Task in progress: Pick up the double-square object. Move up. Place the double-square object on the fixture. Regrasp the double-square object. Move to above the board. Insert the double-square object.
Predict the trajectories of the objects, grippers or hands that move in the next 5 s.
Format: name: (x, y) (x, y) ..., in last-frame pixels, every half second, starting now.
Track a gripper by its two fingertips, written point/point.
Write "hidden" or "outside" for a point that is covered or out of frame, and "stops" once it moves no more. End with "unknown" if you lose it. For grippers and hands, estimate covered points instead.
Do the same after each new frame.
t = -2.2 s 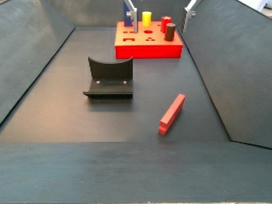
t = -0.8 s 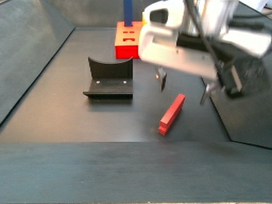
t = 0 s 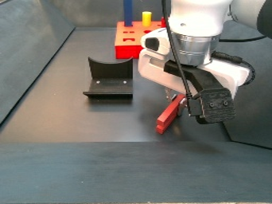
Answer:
red double-square peg: (171, 114) (169, 111) (169, 111) (171, 102) (174, 83) (178, 59) (173, 43) (151, 46) (131, 43) (113, 25) (108, 25)
gripper: (166, 107)/(185, 115) (167, 106)/(180, 112) (167, 106)/(181, 112) (168, 96)/(183, 102) (170, 82)/(186, 88) (175, 58)/(193, 65) (169, 42)/(188, 47) (143, 45)/(158, 47) (127, 45)/(141, 47) (104, 21)/(121, 23) (100, 18)/(117, 19)

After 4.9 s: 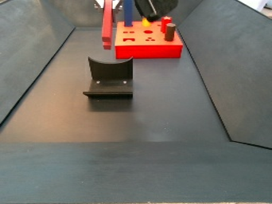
red double-square peg: (108, 23) (109, 35) (110, 52) (110, 71) stops
gripper: (100, 19)/(117, 20) (101, 19)/(117, 19) (102, 44)/(117, 43) (102, 64)/(116, 64) (96, 65)/(121, 65) (90, 49)/(122, 49) (86, 26)/(121, 25) (89, 5)/(124, 4) (89, 7)/(124, 4) (89, 9)/(124, 5) (89, 8)/(125, 6)

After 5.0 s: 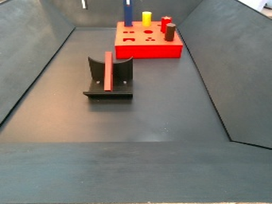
red double-square peg: (109, 72) (109, 72) (109, 72) (109, 72) (109, 72) (109, 72) (110, 72) (111, 64) (108, 42) (104, 18) hidden
gripper: (89, 8)/(125, 6) (89, 6)/(127, 5) (88, 5)/(127, 3) (92, 21)/(128, 18) (96, 47)/(129, 44) (97, 65)/(128, 62) (97, 70)/(127, 67) (105, 63)/(119, 62) (101, 38)/(116, 38) (97, 12)/(114, 13) outside

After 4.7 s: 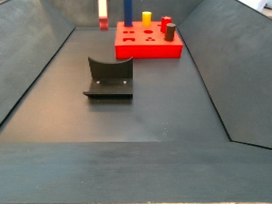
red double-square peg: (102, 8) hidden hidden hidden hidden hidden hidden (135, 0) (135, 3) (136, 6) (135, 10)
gripper: outside outside outside outside outside outside outside outside outside outside (136, 4)/(136, 6)

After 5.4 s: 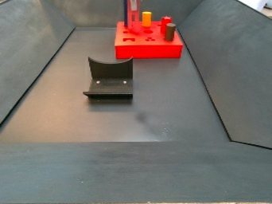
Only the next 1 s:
red double-square peg: (133, 14) (128, 18) (129, 20)
gripper: (133, 8)/(133, 11) (129, 12)/(129, 15) (129, 14)/(129, 18)

